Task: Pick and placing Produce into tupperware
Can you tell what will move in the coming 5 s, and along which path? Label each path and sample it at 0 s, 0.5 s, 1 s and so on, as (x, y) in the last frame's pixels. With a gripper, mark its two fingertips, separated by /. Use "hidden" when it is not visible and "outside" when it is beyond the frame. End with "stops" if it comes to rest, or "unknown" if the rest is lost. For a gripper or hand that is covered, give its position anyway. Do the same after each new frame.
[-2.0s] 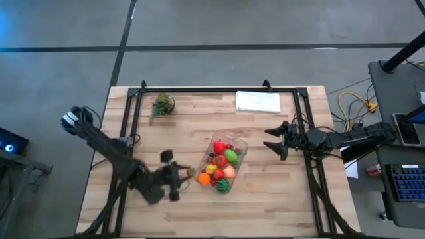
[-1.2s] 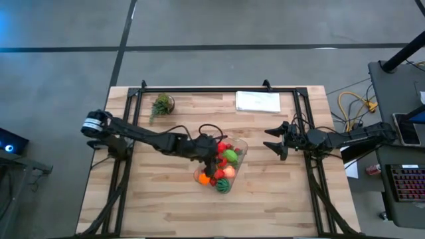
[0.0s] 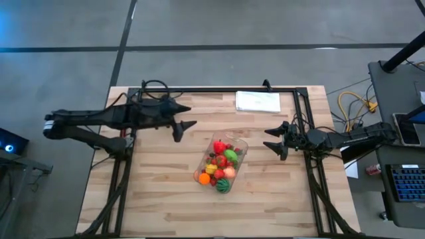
robot's left gripper: (191, 108)/(196, 120) (178, 118)/(181, 129) (165, 122)/(165, 133) (164, 130)/(161, 142) (167, 137)/(164, 148) (171, 136)/(171, 146) (171, 134)/(173, 144) stops

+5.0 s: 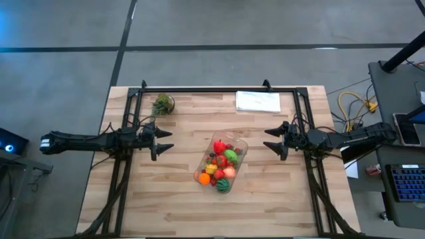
robot's left gripper: (172, 136)/(174, 145) (172, 132)/(174, 141) (168, 125)/(169, 136) (166, 124)/(168, 134) (167, 125)/(170, 137) stops

